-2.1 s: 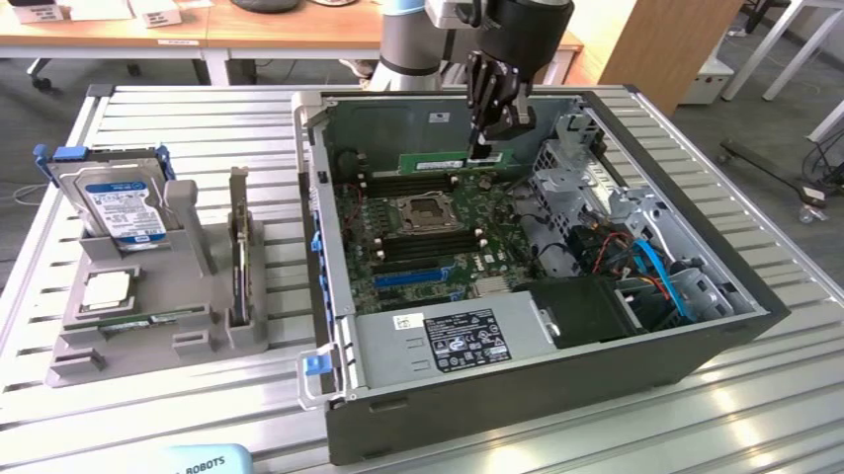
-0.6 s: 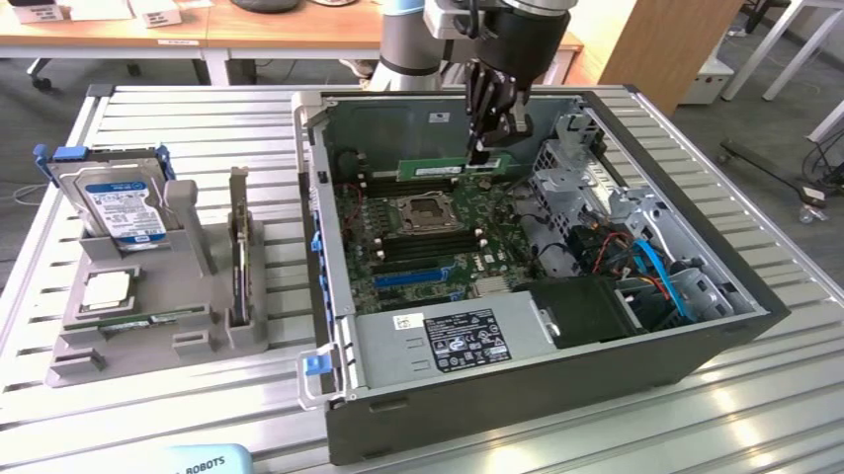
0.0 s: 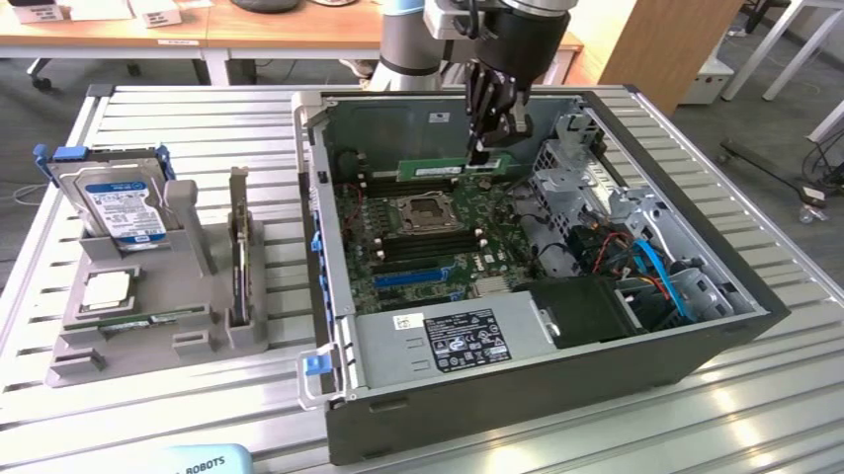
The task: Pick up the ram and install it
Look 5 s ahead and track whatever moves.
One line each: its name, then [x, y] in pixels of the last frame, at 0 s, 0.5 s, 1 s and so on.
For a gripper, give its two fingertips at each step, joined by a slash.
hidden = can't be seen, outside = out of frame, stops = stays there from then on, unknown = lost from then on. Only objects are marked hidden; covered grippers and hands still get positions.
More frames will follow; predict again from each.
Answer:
green RAM stick: [452, 169] [451, 173] [451, 178] [450, 182] [449, 187] [448, 192] [447, 196] [446, 200] stops
gripper: [474, 160]/[474, 161] [473, 164]/[473, 165] [471, 169]/[472, 170] [470, 173]/[470, 174] [468, 178]/[469, 179] [467, 183]/[468, 184] [466, 188]/[466, 189] [465, 192]/[465, 193] stops

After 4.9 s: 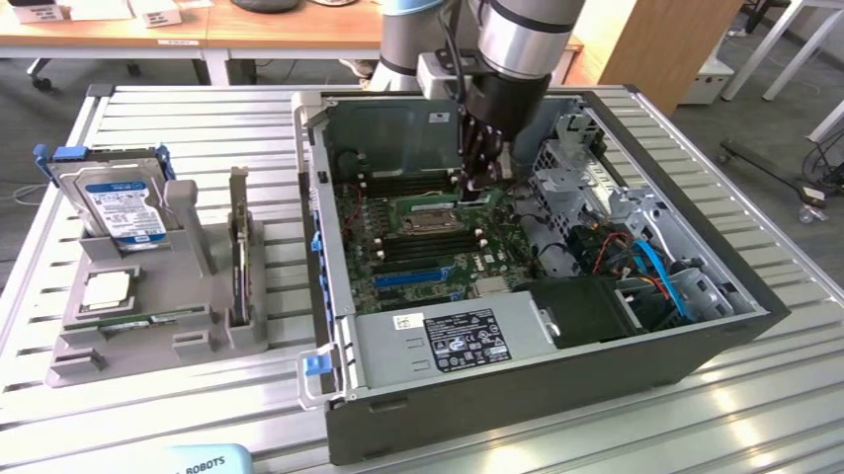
green RAM stick: [447, 204] [448, 206] [448, 207] [448, 209] [446, 214] [444, 219] stops

